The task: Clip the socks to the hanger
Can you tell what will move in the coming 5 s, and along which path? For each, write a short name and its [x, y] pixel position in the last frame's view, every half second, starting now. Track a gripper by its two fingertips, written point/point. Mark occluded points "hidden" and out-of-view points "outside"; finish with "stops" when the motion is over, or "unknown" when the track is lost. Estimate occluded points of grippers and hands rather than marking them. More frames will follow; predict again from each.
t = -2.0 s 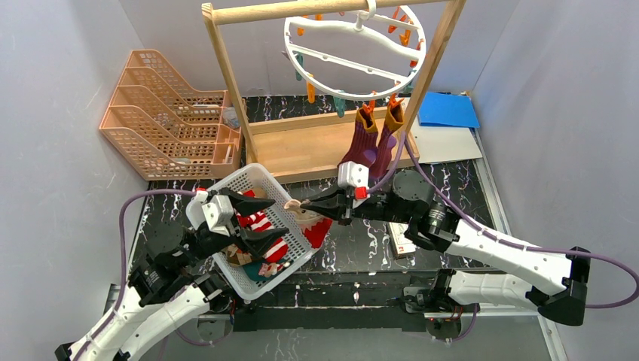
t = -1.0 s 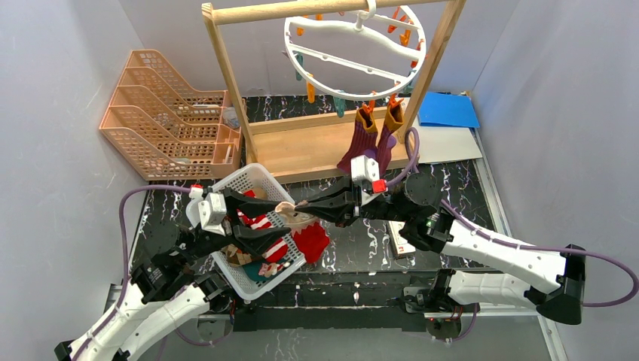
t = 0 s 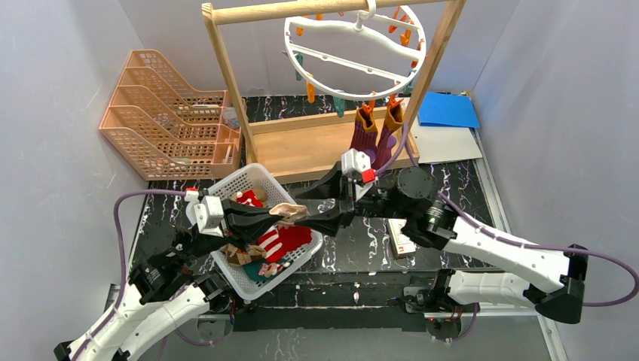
red sock with beige cuff: [291, 229] [290, 240] [291, 239] [292, 238] [290, 237] [289, 230] [293, 212] [280, 197] [278, 196] [273, 199] [273, 199]
robot's left gripper: [284, 209]/[285, 212] [289, 215]/[290, 218] [293, 215]/[293, 218] [292, 214]/[292, 217] [291, 213]/[291, 216] [288, 209]/[290, 216] [281, 192]/[290, 212] [272, 173]/[286, 191] [264, 170]/[281, 191] [267, 171]/[279, 185] [268, 169]/[281, 185]
robot's right gripper: [294, 219]/[295, 195] [292, 181]/[299, 154] [288, 204]/[296, 186] [291, 210]/[298, 193] [292, 212]/[297, 201] [294, 207]/[294, 207] [292, 181]/[292, 181] [283, 173]/[283, 173] [277, 172]/[277, 172] [272, 175]/[272, 175] [270, 178]/[270, 178]

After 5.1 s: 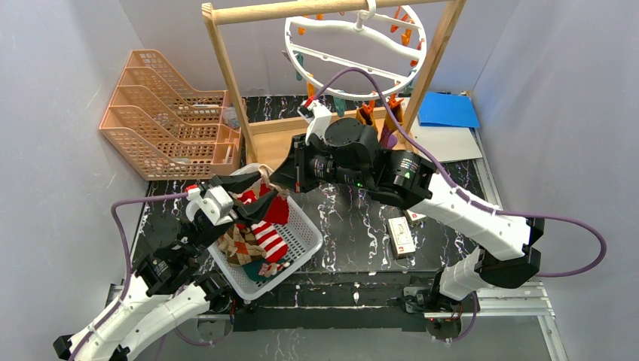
red sock with beige cuff: [274, 199] [284, 203] [273, 203] [280, 201] [277, 196] [277, 200] [278, 202] [283, 200] stops
robot's left gripper: [268, 170]/[281, 184] [274, 177]/[276, 179] [273, 178]/[275, 180] [279, 173]/[281, 175] [273, 165]/[275, 167] [272, 171]/[274, 172] [270, 175]/[272, 176] [274, 172]/[276, 173] [280, 169]/[282, 170] stops
robot's right gripper: [270, 178]/[270, 178] [272, 174]/[272, 174] [283, 168]/[283, 168] [285, 170]/[301, 164] [311, 172]/[339, 158] [319, 185]/[346, 171] [327, 127]/[345, 129] [326, 106]/[340, 115] [346, 88]/[355, 102] [352, 87]/[357, 97] [368, 84]/[374, 94]

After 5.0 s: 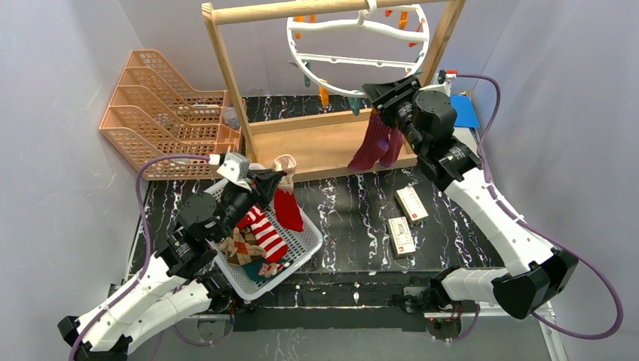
red sock with beige cuff: [287, 197] [289, 197] [291, 196] [295, 195] [299, 195] stops
purple sock with mustard cuff: [371, 141] [382, 135] [393, 128] [395, 128] [391, 132] stops
purple sock with mustard cuff: [394, 135] [398, 128] [403, 121] [403, 120] [400, 123] stops
robot's left gripper: [281, 169]/[283, 170] [282, 169]/[284, 170] [286, 168]/[288, 169] [292, 165]/[294, 166] [296, 163]/[298, 164] [301, 164]/[303, 165] stops
robot's right gripper: [366, 85]/[371, 94] [386, 75]/[391, 85] [404, 62]/[410, 76] [416, 57]/[423, 74] [417, 65]/[428, 80] [361, 104]/[375, 107] [351, 111]/[363, 113] [372, 96]/[383, 100] [384, 86]/[396, 92] [404, 80]/[423, 87] [354, 103]/[371, 98]

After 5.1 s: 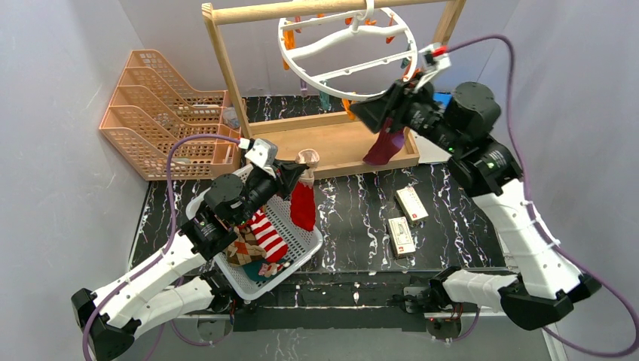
red sock with beige cuff: [304, 194] [303, 194] [303, 194] [303, 194] [303, 193] [305, 193] [310, 187] [324, 174] [337, 162] [337, 163] [337, 167]
purple sock with mustard cuff: [386, 134] [387, 134] [389, 131] [389, 131] [394, 126] [394, 123] [391, 119] [389, 116] [387, 112] [395, 123] [394, 119]
purple sock with mustard cuff: [398, 122] [400, 121] [402, 118] [404, 116] hidden hidden [403, 106] [401, 104] [400, 103] [407, 111] [405, 110]
robot's left gripper: [303, 162]/[305, 163] [303, 162]/[305, 163] [302, 162]/[304, 163] [301, 161]/[303, 162] [300, 161]/[302, 162] [302, 162]/[304, 163] [308, 158]/[310, 159] [321, 142]/[323, 143] [336, 130]/[338, 131] [338, 129]/[340, 130] [338, 135]/[340, 136]
robot's right gripper: [350, 105]/[366, 99] [319, 136]/[340, 129] [332, 120]/[357, 118] [337, 103]/[356, 103] [348, 97]/[357, 98] [381, 90]/[390, 92] [389, 88]/[401, 91] [383, 95]/[407, 97] [401, 102]/[429, 101] [394, 122]/[419, 120] [393, 118]/[421, 113]

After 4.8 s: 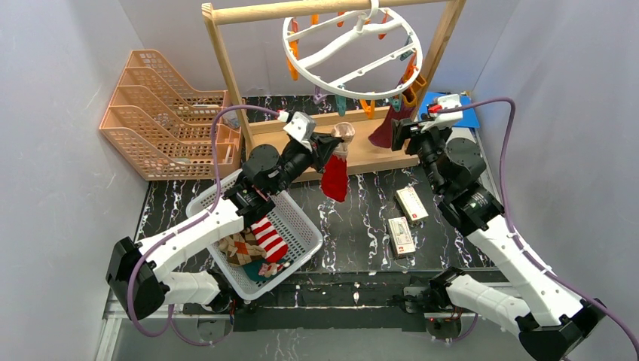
red sock with beige cuff: [336, 166] [338, 168] [338, 169] [337, 170] [338, 170] [338, 170] [341, 167] [351, 166] [354, 166] stops
white round clip hanger: [352, 53] [350, 53] [353, 53] [351, 53] [351, 52] [346, 50] [340, 49] [339, 50] [345, 50] [352, 50] [354, 51]
purple sock with mustard cuff: [392, 116] [397, 124] [396, 123] [394, 127] [396, 122] [389, 129] [385, 119] [384, 125] [389, 127] [396, 129] [394, 130]
robot's left gripper: [338, 135]/[340, 136] [340, 139]/[342, 140] [339, 139]/[341, 140] [339, 141]/[341, 142] [339, 141]/[341, 142] [339, 141]/[341, 142] [342, 136]/[344, 137] [352, 134]/[354, 135] [355, 132]/[357, 133] stops
robot's right gripper: [393, 118]/[421, 113] [386, 113]/[414, 106] [380, 103]/[406, 97] [382, 92]/[402, 89] [386, 86]/[397, 85] [386, 85]/[396, 85] [379, 87]/[388, 87] [379, 88]/[387, 88] [378, 93]/[386, 92] [375, 95]/[383, 95] [374, 97]/[382, 96]

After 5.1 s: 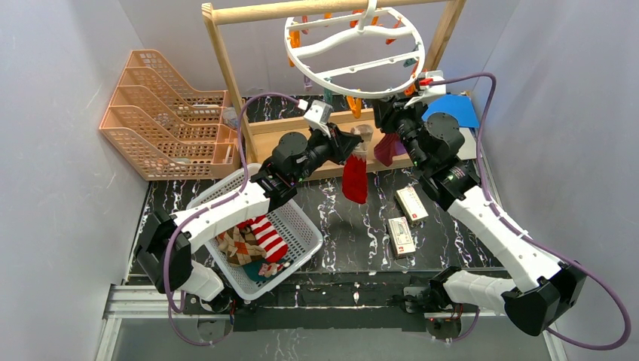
red sock with beige cuff: [356, 168] [356, 164] [357, 160] [358, 158] [359, 157] stops
robot's left gripper: [358, 136]/[359, 137] [360, 133]/[361, 134] [361, 131]/[362, 133] [361, 130]/[363, 131] [362, 128]/[363, 129] [362, 127]/[364, 128] [363, 125]/[365, 126] stops

